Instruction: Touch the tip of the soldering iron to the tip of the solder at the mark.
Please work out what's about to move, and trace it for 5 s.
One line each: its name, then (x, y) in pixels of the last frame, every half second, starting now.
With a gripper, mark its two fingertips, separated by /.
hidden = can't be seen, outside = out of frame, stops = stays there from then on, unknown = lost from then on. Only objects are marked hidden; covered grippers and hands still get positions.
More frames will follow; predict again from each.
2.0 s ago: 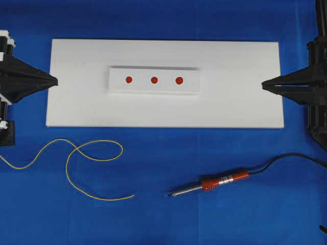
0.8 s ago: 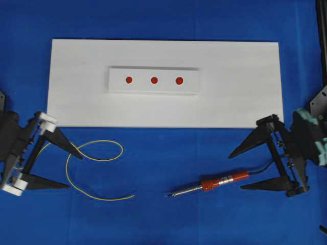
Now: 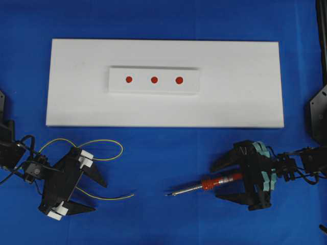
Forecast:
yellow solder wire: (75, 164) (75, 163) (76, 162) (74, 156) (76, 145) (81, 123) (79, 111) (75, 110) stops
red-handled soldering iron: (211, 184) (210, 181) (211, 183) (219, 181) (217, 157) (209, 101) (204, 78) (203, 76) (203, 76) (203, 76) (198, 80)
robot's left gripper: (106, 187)/(91, 215) (101, 195)/(97, 202) (100, 197)/(99, 199) (96, 187)/(94, 190) (105, 166)/(104, 170) (122, 106)/(122, 109) (121, 81)/(122, 84) (109, 85)/(110, 88) (107, 94)/(107, 97) (106, 96)/(106, 99) (106, 93)/(106, 95)
robot's right gripper: (221, 200)/(215, 170) (219, 187)/(217, 178) (218, 185)/(217, 181) (227, 184)/(226, 180) (225, 165)/(224, 160) (214, 105)/(214, 100) (207, 83)/(209, 79) (208, 83)/(209, 79) (208, 82)/(209, 79) (208, 82)/(209, 79) (203, 87)/(203, 83)

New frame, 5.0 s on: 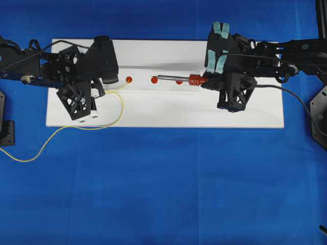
red-handled soldering iron: (198, 80) (192, 80) (180, 80) (174, 80) (174, 81) (174, 81) (174, 81) (173, 81) (173, 81) (177, 80) (182, 80)
robot's left gripper: (106, 93)/(106, 95) (106, 92)/(106, 95) (106, 92)/(106, 95) (106, 92)/(106, 95) (107, 92)/(108, 95) (106, 92)/(107, 95) (106, 92)/(107, 95) (106, 92)/(107, 95) (106, 92)/(107, 95) (102, 91)/(103, 94) (88, 90)/(89, 93)
robot's right gripper: (203, 87)/(203, 83) (199, 86)/(200, 82) (181, 85)/(182, 81) (178, 86)/(179, 83) stops

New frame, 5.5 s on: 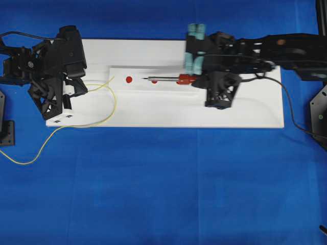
yellow solder wire: (66, 113) (71, 113) (75, 112) (80, 112) stops
red-handled soldering iron: (188, 79) (193, 79) (199, 79) (204, 79) (202, 80) (200, 81) (199, 83) stops
robot's left gripper: (88, 90)/(89, 93) (88, 90)/(89, 93) (112, 93)/(113, 96) (133, 93)/(133, 96) stops
robot's right gripper: (193, 86)/(193, 82) (211, 86)/(212, 82) (209, 86)/(210, 82) (209, 86)/(210, 82) (207, 85)/(208, 82) (204, 88)/(205, 84) (204, 90)/(205, 87) stops

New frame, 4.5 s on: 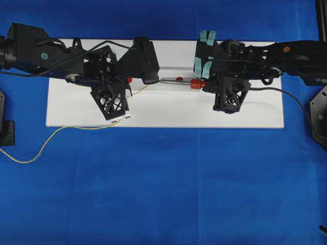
yellow solder wire: (80, 112) (80, 112) (80, 112) (80, 112) (77, 111) (73, 111) (72, 111) (73, 110) (86, 110) (92, 112) (92, 112)
red-handled soldering iron: (199, 84) (199, 84) (199, 84) (199, 84) (199, 84) (200, 83) (219, 80) (231, 82) (231, 82) (231, 81) (227, 82)
robot's left gripper: (133, 94)/(133, 97) (133, 94)/(133, 96) (133, 94)/(133, 96) (133, 93)/(133, 96) (129, 92)/(130, 94) (106, 88)/(106, 91) (105, 88)/(106, 91) (112, 87)/(113, 90) (149, 87)/(150, 90) (162, 91)/(163, 94) (162, 91)/(162, 94)
robot's right gripper: (204, 91)/(205, 87) (204, 91)/(205, 87) (204, 91)/(205, 87) (204, 91)/(205, 87) (204, 91)/(205, 87) (204, 90)/(205, 86) (225, 87)/(225, 83) (236, 89)/(237, 85) (236, 89)/(237, 85) (236, 88)/(237, 84) (232, 89)/(233, 85)

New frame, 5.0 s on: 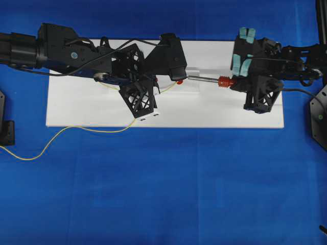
yellow solder wire: (92, 112) (92, 112) (92, 112) (92, 112) (92, 112) (92, 112) (92, 112) (92, 112) (92, 112) (89, 112) (79, 111)
robot's left gripper: (162, 91)/(162, 94) (160, 92)/(161, 94) (159, 92)/(160, 95) (159, 92)/(160, 95) (159, 92)/(159, 95) (159, 92)/(160, 94) (161, 92)/(161, 95) (161, 92)/(161, 94) (161, 92)/(161, 94) (152, 91)/(152, 94) (124, 89)/(124, 91)

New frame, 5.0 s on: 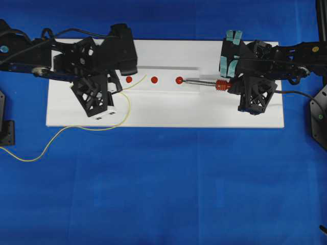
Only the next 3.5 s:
yellow solder wire: (79, 111) (77, 111) (76, 112) (75, 126) (74, 140) (73, 151) stops
red-handled soldering iron: (224, 86) (234, 82) (244, 80) (230, 111) (215, 142) (203, 168) stops
robot's left gripper: (124, 89)/(124, 91) (115, 87)/(115, 90) (111, 92)/(112, 95) (102, 148)/(102, 152) (94, 174)/(93, 177) (98, 175)/(97, 180) (97, 163)/(88, 193) (78, 133)/(66, 167)
robot's right gripper: (229, 93)/(230, 89) (239, 89)/(240, 85) (248, 88)/(249, 84) (237, 139)/(237, 134) (222, 165)/(221, 160) (210, 173)/(209, 168) (210, 189)/(205, 157) (228, 148)/(222, 112)

